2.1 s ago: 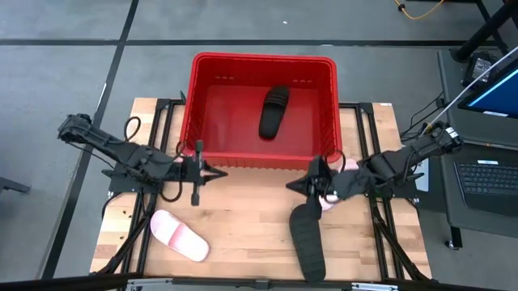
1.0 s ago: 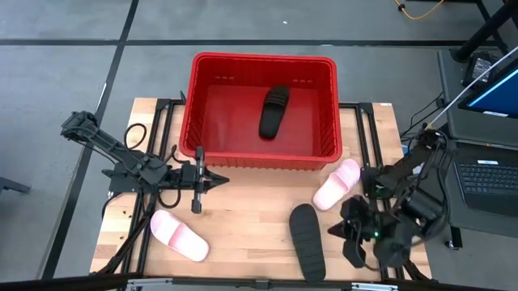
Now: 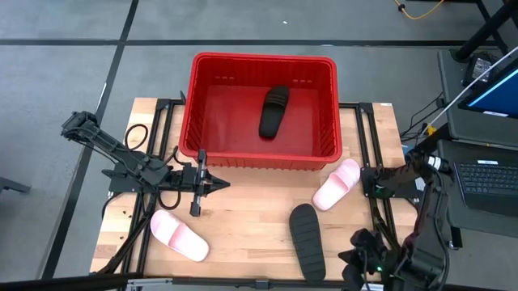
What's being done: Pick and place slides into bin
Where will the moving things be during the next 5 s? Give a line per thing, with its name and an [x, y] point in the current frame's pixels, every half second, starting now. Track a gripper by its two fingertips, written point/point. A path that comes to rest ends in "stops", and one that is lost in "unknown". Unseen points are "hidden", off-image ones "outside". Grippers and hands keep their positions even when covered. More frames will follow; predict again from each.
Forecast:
black slide sandal: [308, 242] [308, 242] [308, 242] [308, 242] [308, 242] [308, 242] [308, 242] [308, 242] [301, 237] [295, 232] [288, 227]
robot's right gripper: [340, 255]/[340, 255] [334, 262]/[334, 262] [337, 246]/[337, 246] [333, 248]/[333, 247] [328, 242]/[329, 240] [327, 243]/[330, 238] [322, 244]/[325, 239] [318, 253]/[320, 248] [309, 259]/[310, 252] [302, 253]/[303, 250] [293, 244]/[293, 241]

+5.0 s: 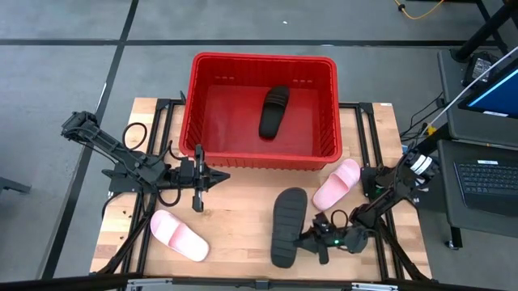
black slide sandal: [288, 227] [279, 215] [287, 175] [297, 136] [307, 99] [310, 78] [311, 62] [319, 46] [303, 59] [293, 75] [289, 83]
robot's left gripper: [230, 176]/[230, 176] [230, 178]/[230, 178] [230, 180]/[230, 180] [230, 182]/[230, 182] [230, 182]/[230, 182] [230, 182]/[230, 182] [230, 182]/[230, 182] [230, 181]/[230, 181] [230, 179]/[230, 179] [230, 175]/[230, 175] [229, 155]/[229, 155]
robot's right gripper: [293, 244]/[293, 241] [277, 235]/[278, 231] [274, 199]/[276, 194] [295, 143]/[301, 140] [297, 112]/[303, 110] [303, 96]/[310, 93] [309, 81]/[315, 77] [323, 64]/[329, 60] [314, 72]/[317, 68] [305, 85]/[307, 81] [304, 93]/[305, 89]

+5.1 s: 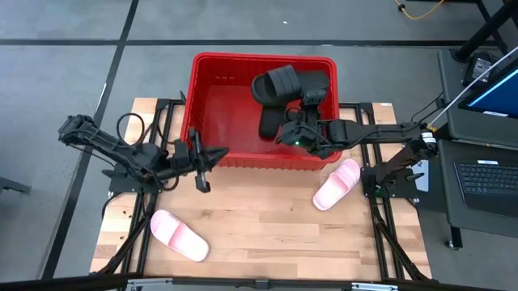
black slide sandal: [289, 85] [288, 95] [300, 96] [307, 102] [306, 104] [306, 104] [306, 103] [307, 103] [304, 109] stops
robot's left gripper: [229, 149]/[229, 150] [230, 137]/[232, 142] [231, 126]/[232, 130] stops
robot's right gripper: [304, 93]/[305, 89] [300, 108]/[302, 103] [303, 112]/[307, 109] [309, 123]/[313, 120] [306, 120]/[310, 118] [305, 120]/[308, 117] [307, 117]/[311, 115] [306, 117]/[311, 115] [302, 116]/[311, 113] [294, 112]/[303, 108] [307, 109]/[311, 101]

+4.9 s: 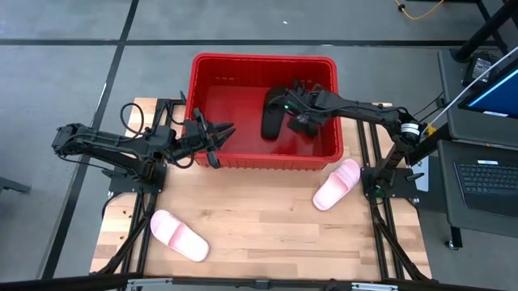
robot's right gripper: [303, 109]/[308, 102] [309, 109]/[312, 101] [311, 110]/[314, 102] [311, 110]/[312, 103] [307, 106]/[309, 99] [308, 105]/[308, 105] [316, 98]/[316, 98] [321, 103]/[321, 103] [317, 105]/[317, 104] [301, 103]/[301, 99] [300, 100]/[301, 96]

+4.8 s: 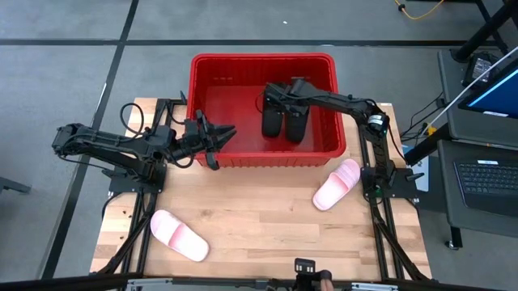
robot's left gripper: [235, 127]/[236, 131] [235, 128]/[236, 132] [226, 141]/[226, 144] [216, 163]/[216, 163] [208, 187]/[208, 187] [212, 198]/[212, 198] [221, 193]/[221, 193] [227, 190]/[227, 190] [229, 185]/[229, 185] stops
robot's right gripper: [301, 103]/[301, 98] [294, 93]/[294, 92] [287, 98]/[287, 98] [266, 127]/[266, 127] [261, 176]/[261, 176] [281, 187]/[281, 187] [297, 202]/[297, 202] [296, 207]/[296, 207] [322, 195]/[322, 195] [340, 187]/[340, 187] [344, 191]/[349, 189]

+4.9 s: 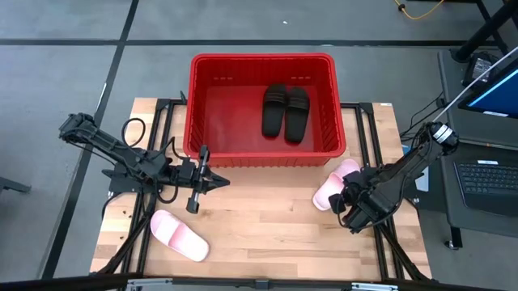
pink slide sandal: [337, 184] [337, 184] [337, 184] [337, 184] [333, 187] [316, 200] [300, 213] [273, 213] [262, 193] [263, 163] [264, 147]
robot's left gripper: [230, 183]/[230, 183] [232, 177]/[232, 178] [232, 175]/[232, 176] [232, 175]/[232, 175] [232, 175]/[232, 176] [232, 180]/[232, 180] [227, 183]/[227, 183] [218, 186]/[218, 187] [220, 175]/[220, 176] [236, 164]/[236, 168] [258, 144]/[259, 154]
robot's right gripper: [345, 191]/[347, 190] [344, 190]/[351, 187] [344, 185]/[352, 183] [345, 184]/[353, 182] [347, 182]/[348, 182] [335, 192]/[336, 192] [310, 200]/[311, 200] [276, 205]/[276, 205] [270, 172]/[270, 172] [273, 144]/[274, 143] [275, 133]/[275, 132]

